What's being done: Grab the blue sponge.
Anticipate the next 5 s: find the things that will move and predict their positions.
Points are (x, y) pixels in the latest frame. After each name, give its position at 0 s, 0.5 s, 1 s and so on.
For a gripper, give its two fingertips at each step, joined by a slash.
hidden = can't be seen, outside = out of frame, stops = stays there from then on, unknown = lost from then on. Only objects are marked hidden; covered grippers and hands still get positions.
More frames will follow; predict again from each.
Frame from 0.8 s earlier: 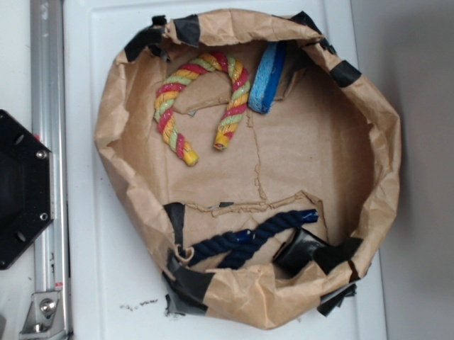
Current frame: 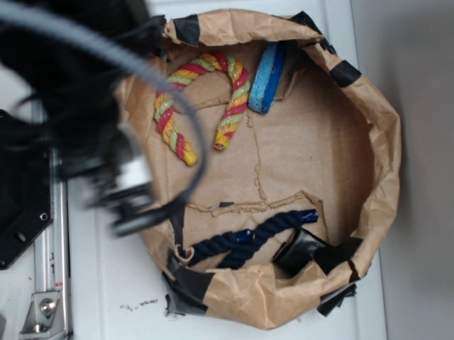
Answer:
blue sponge: (267, 76) hidden hidden hidden (277, 78) (277, 75) (277, 72) (277, 67) (277, 67) (276, 68) (269, 74)
brown paper bag: (248, 167) (248, 167) (248, 167) (247, 166) (247, 166) (248, 166) (249, 166) (250, 163) (249, 163) (250, 162) (253, 158)
black robot gripper: (89, 166)/(131, 145) (216, 116)/(255, 86) (248, 103)/(291, 76) (256, 94)/(299, 74) (255, 92)/(298, 75) (239, 101)/(285, 81) (223, 110)/(271, 86) (230, 95)/(270, 77) (237, 92)/(265, 79) (236, 88)/(262, 74) (239, 74)/(276, 52)

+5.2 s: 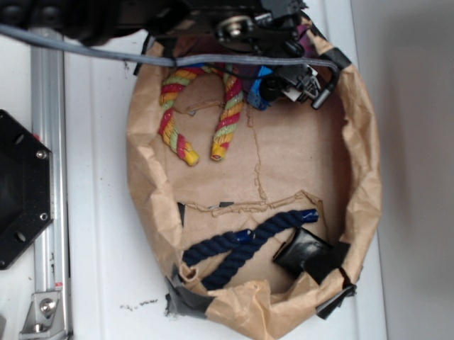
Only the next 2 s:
blue sponge: (266, 76) (264, 76) hidden (278, 71) (273, 73)
multicolored rope: (201, 108) (201, 108) (199, 109) (191, 126) (187, 127)
black robot gripper: (240, 68)/(282, 42) (236, 76)/(283, 54) (232, 85)/(277, 68) (232, 100)/(252, 89) (216, 101)/(236, 89)

